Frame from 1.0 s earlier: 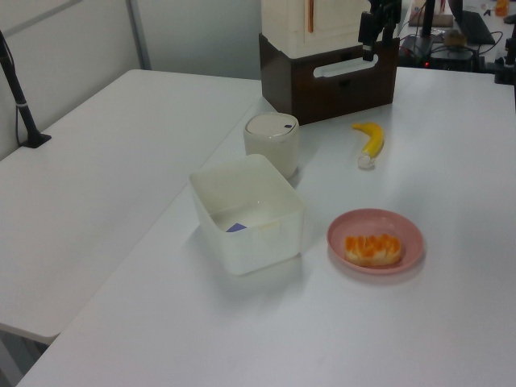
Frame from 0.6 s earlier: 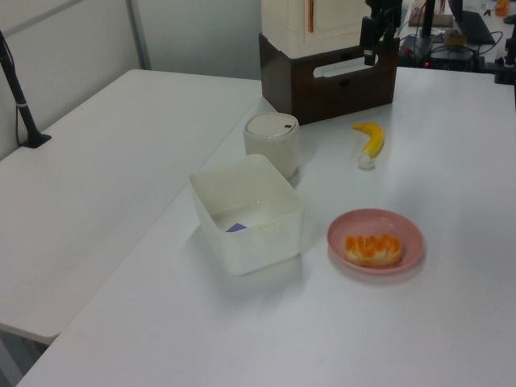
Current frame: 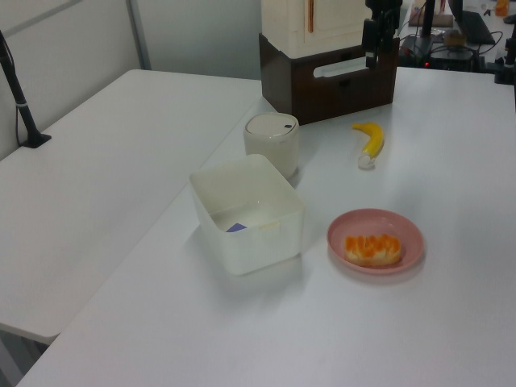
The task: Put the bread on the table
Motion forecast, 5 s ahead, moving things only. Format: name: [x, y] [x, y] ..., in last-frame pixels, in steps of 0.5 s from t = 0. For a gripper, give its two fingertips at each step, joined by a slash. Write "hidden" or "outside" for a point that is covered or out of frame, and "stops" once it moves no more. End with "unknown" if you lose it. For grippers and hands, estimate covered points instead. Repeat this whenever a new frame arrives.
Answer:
orange-topped bread roll: [373, 250] [373, 250] [373, 250] [373, 250] [373, 248] [373, 244] [368, 236] [362, 210] [359, 170] [365, 167] [373, 190]
gripper: [386, 53]/[371, 68] [391, 107]/[395, 130] [397, 166]/[406, 198] [371, 187]/[369, 220] [379, 226]/[380, 261] [374, 219]/[374, 253] [373, 235]/[373, 244] [355, 202]/[355, 206] [354, 158]/[353, 161] [365, 160]/[365, 164] [374, 188]/[375, 191]

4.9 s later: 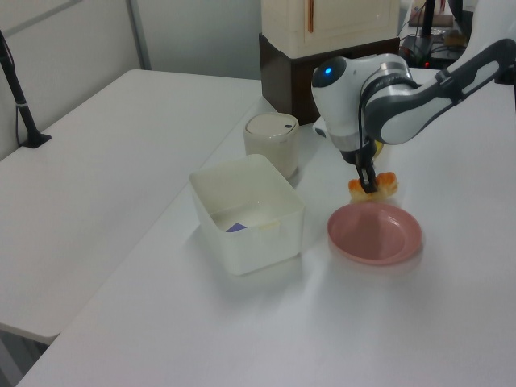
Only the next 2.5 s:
orange-topped bread roll: [373, 187] [374, 204] [377, 216] [375, 191] [374, 196] [374, 197]
pink plate: [374, 233] [378, 246] [387, 264] stops
gripper: [374, 184]/[374, 188] [375, 202]/[375, 206] [378, 215]/[379, 219] [373, 176]/[374, 188] [359, 134]/[357, 162] [367, 77]/[352, 95]

